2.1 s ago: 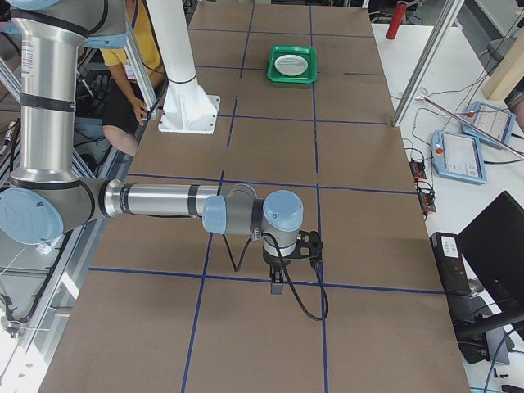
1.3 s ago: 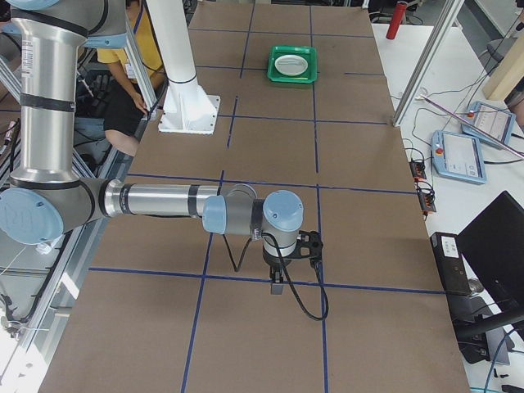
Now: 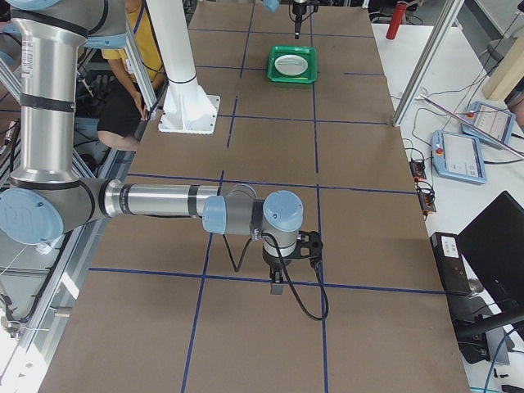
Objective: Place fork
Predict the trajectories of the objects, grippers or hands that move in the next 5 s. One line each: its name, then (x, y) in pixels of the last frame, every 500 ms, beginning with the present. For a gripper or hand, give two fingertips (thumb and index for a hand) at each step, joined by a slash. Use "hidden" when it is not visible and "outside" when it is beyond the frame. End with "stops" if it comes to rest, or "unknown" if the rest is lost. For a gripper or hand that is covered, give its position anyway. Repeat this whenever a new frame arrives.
right gripper: (296, 39)/(296, 36) (295, 48)/(295, 45) (293, 57)/(293, 54) (291, 65)/(291, 61) stops
person's hand: (147, 110)/(145, 120) (147, 109)/(145, 119) (147, 108)/(145, 118) (147, 107)/(145, 117) (148, 107)/(147, 116) (150, 106)/(149, 114) (148, 105)/(147, 114) (143, 107)/(142, 117) (141, 109)/(139, 119) (141, 108)/(138, 118) (141, 103)/(137, 112)

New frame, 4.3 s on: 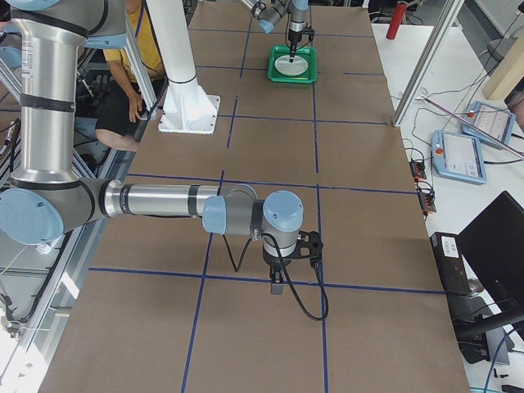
pale plastic fork: (292, 62) (291, 63) (291, 63) (291, 62) (291, 58) (291, 54) stops
right gripper: (292, 63)/(292, 61) (291, 63)/(291, 61) (291, 64)/(291, 62) (291, 63)/(291, 61) (291, 59)/(291, 57) (292, 55)/(292, 53) (293, 52)/(293, 50) (295, 51)/(295, 48) (297, 50)/(297, 47) (301, 28)/(301, 24) (305, 8)/(305, 5)
person's hand: (141, 110)/(138, 120) (141, 105)/(137, 114) (141, 100)/(136, 107) (141, 95)/(135, 102) (139, 93)/(134, 100) (138, 91)/(133, 98) (138, 90)/(133, 98) (138, 90)/(134, 98) (138, 91)/(134, 99) (141, 101)/(137, 109) (144, 109)/(139, 117)

